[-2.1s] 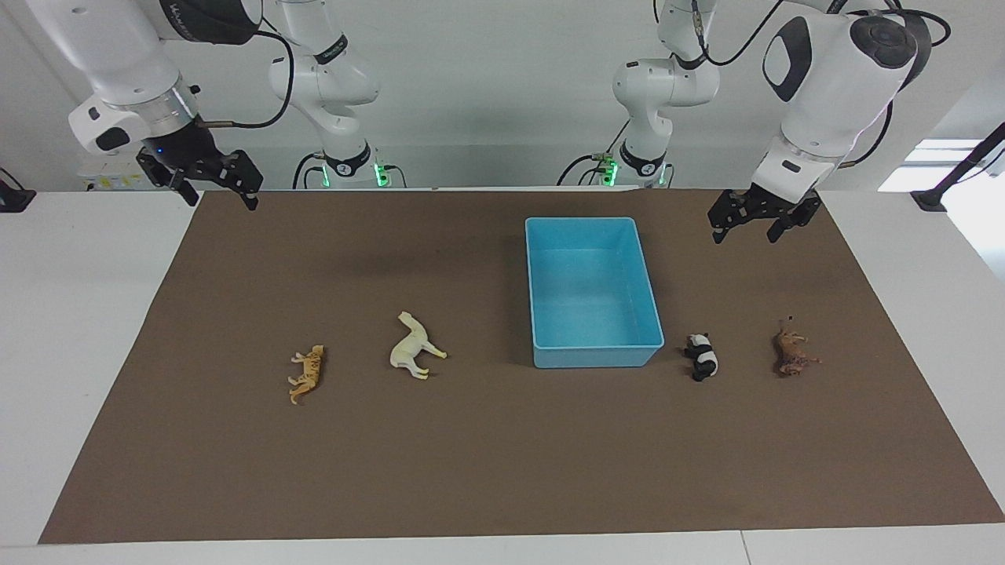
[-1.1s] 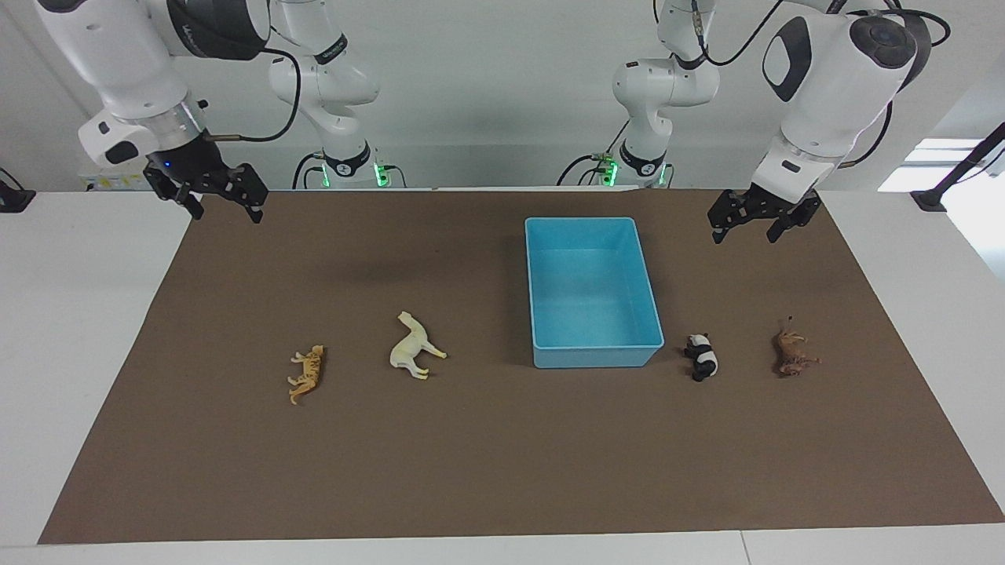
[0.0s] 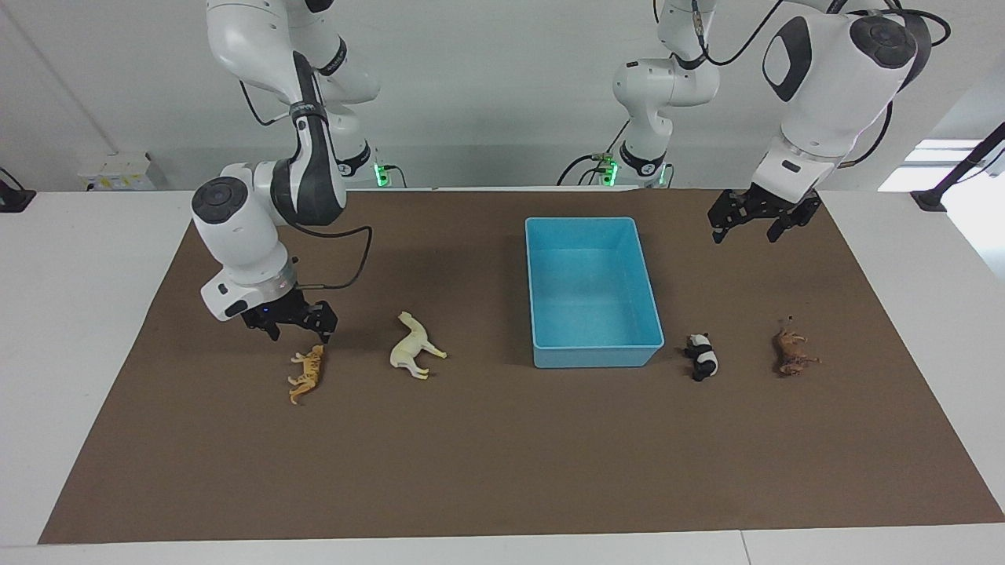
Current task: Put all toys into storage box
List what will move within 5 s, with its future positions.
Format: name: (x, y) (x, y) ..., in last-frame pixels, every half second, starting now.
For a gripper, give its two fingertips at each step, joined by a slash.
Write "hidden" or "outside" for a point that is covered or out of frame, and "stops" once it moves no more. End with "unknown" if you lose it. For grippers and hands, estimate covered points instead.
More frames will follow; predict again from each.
orange toy tiger: (308, 372) (308, 372) (308, 372) (307, 373) (302, 373) (299, 372) (285, 351) (267, 321) (263, 296) (287, 277) (375, 257)
toy panda: (700, 356) (700, 356) (700, 356) (700, 356) (700, 356) (700, 356) (705, 358) (716, 356) (708, 329) (640, 296) (592, 286)
robot's left gripper: (721, 238)/(771, 236) (725, 239)/(776, 237) (724, 290)/(771, 286) (709, 327)/(751, 323) (689, 338)/(730, 334) (684, 352)/(724, 348) (689, 357)/(714, 354) (704, 354)/(728, 350) (671, 304)/(695, 296) (582, 279)/(608, 268) (643, 283)/(684, 270)
robot's right gripper: (280, 338)/(326, 341) (287, 354)/(332, 357) (285, 361)/(331, 361) (287, 367)/(330, 367) (302, 371)/(316, 371) (303, 370)/(317, 370) (289, 359)/(304, 359) (270, 313)/(287, 312) (267, 281)/(284, 280) (280, 271)/(297, 270) (362, 256)/(379, 256)

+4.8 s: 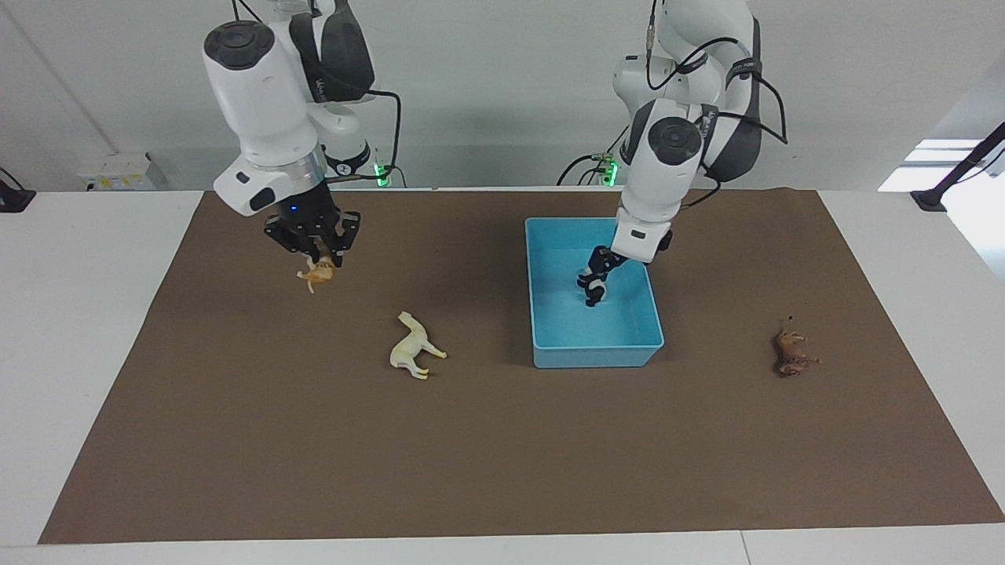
orange toy tiger: (320, 270) (470, 236) (563, 241) (569, 262) (562, 273) stops
brown toy lion: (791, 352) (791, 352) (791, 352) (791, 352) (791, 352) (790, 354) (784, 352) (744, 329) (641, 293) (586, 330) (586, 330)
robot's left gripper: (604, 279)/(643, 263) (738, 293)/(783, 287) (779, 335)/(827, 333) (780, 356)/(827, 356) (783, 362)/(829, 361) (781, 364)/(816, 363) (776, 363)/(797, 361) (726, 308)/(746, 301) (605, 293)/(624, 283) (619, 287)/(655, 267) (721, 238)/(768, 229)
robot's right gripper: (319, 266)/(336, 265) (469, 234)/(485, 233) (562, 244)/(576, 242) (554, 255)/(586, 254) (486, 269)/(534, 275) (398, 311)/(442, 327) (385, 322)/(424, 338) (386, 337)/(424, 351) (391, 344)/(428, 358) (401, 353)/(419, 360) (408, 345)/(424, 351)

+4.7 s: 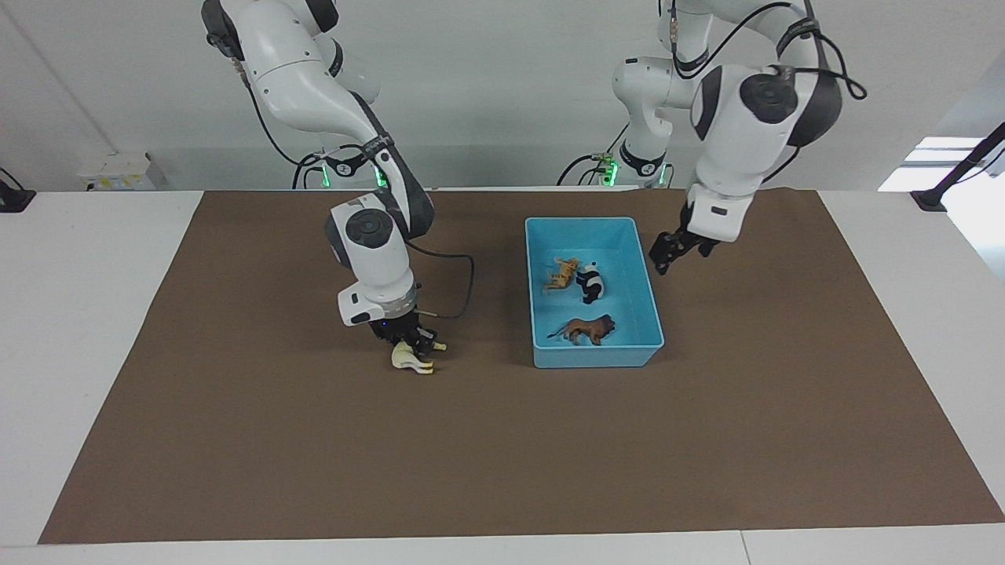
cream toy llama: (411, 348) (421, 341) (575, 250) (591, 252) (580, 265) stops
robot's left gripper: (663, 271)/(702, 254) (725, 236)/(773, 229) (732, 230)/(781, 227) (731, 231)/(781, 229) (732, 232)/(782, 230) (724, 238)/(774, 238) stops
robot's right gripper: (404, 353)/(420, 359) (447, 320)/(464, 325) (561, 258)/(579, 259) (573, 250)/(602, 254) (509, 264)/(552, 276) (381, 297)/(433, 301) (381, 297)/(433, 301) (357, 304)/(411, 303) (209, 254)/(270, 251) (220, 252)/(281, 247) (210, 222)/(269, 221)

